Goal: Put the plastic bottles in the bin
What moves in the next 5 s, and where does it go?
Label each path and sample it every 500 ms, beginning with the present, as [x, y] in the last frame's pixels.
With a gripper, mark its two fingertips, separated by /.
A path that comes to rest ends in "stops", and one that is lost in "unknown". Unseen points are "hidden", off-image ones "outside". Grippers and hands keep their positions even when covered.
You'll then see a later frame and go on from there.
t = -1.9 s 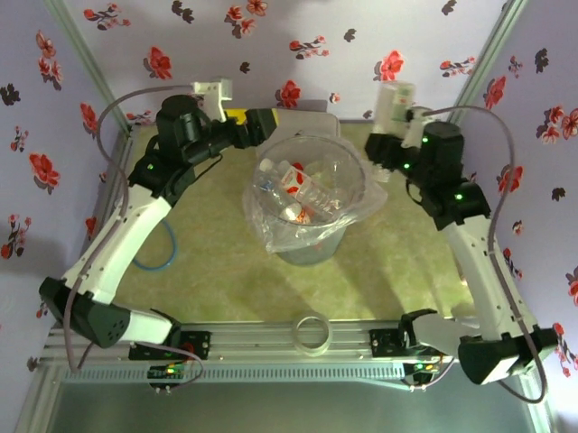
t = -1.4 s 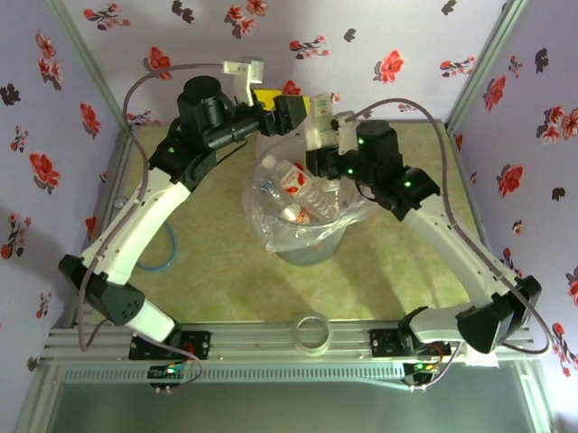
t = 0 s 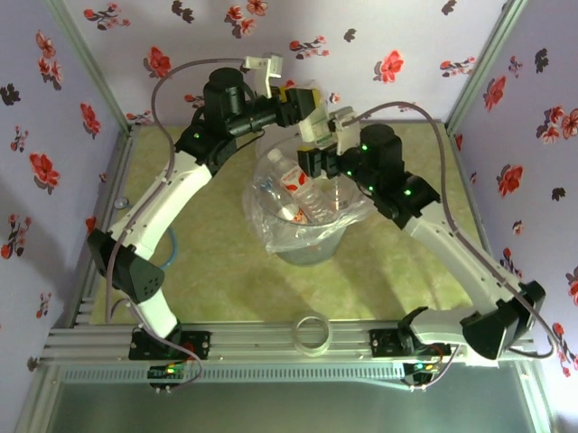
white-label bottle with green cap: [314, 128] [307, 126] [309, 134] [314, 137] [309, 143] [297, 145] [291, 143] [290, 143] [290, 143] [289, 145] [289, 148]
robot's left gripper: [301, 89]/[316, 89] [294, 89]/[311, 92] [299, 105]/[316, 112] [305, 109]/[322, 117] [297, 122]/[315, 131] [276, 125]/[292, 123] [267, 137]/[294, 134] [243, 111]/[275, 109] [256, 111]/[281, 109] [261, 111]/[278, 110] [292, 109]/[307, 114]
robot's right gripper: [302, 146]/[333, 131] [340, 141]/[374, 132] [348, 145]/[381, 139] [342, 125]/[373, 123] [346, 122]/[376, 123] [346, 123]/[375, 124] [346, 126]/[376, 127] [345, 127]/[374, 128] [352, 133]/[382, 135] [358, 135]/[387, 138] [358, 137]/[387, 140]

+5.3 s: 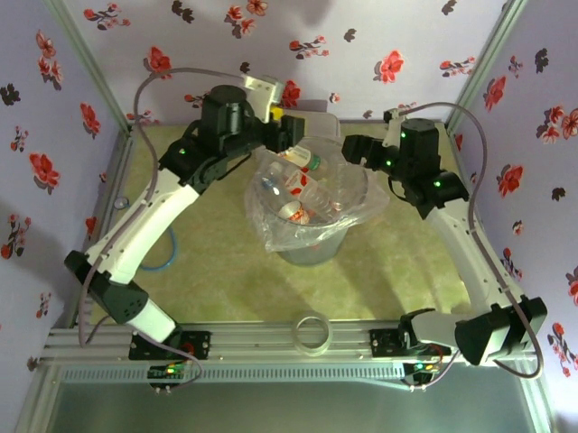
white-label bottle with green cap: [289, 151] [289, 151] [289, 152] [291, 155] [296, 158] [301, 160] [308, 158] [304, 151] stops
bin with clear plastic liner: [312, 198] [312, 198] [312, 197] [313, 197] [317, 197] [321, 197] stops
clear bottle with red label: [308, 191] [308, 191] [308, 192] [310, 193] [315, 193] [320, 192] [324, 190] stops
robot's left gripper: [278, 109]/[300, 115] [243, 118]/[276, 117] [264, 128]/[282, 127] [266, 136]/[282, 135] [274, 140]/[291, 140] [274, 141]/[290, 141] [279, 140]/[295, 141] [272, 136]/[301, 141] [176, 152]/[210, 147] [141, 226]/[174, 214] [146, 216]/[177, 207]
robot's right gripper: [348, 140]/[374, 143] [359, 147]/[386, 151] [363, 158]/[390, 163] [354, 161]/[377, 168] [354, 157]/[376, 165] [358, 152]/[383, 161] [372, 148]/[400, 159] [399, 149]/[432, 162] [412, 181]/[446, 196] [408, 206]/[439, 219] [399, 202]/[430, 212]

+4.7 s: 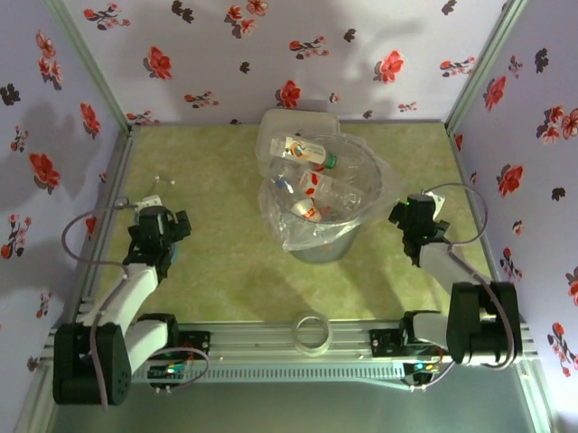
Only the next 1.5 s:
robot's left gripper: [141, 226]/[173, 214] [149, 210]/[180, 202] [152, 203]/[183, 196] [151, 202]/[183, 196]
robot's right gripper: [405, 209]/[435, 222] [399, 197]/[429, 206] stops

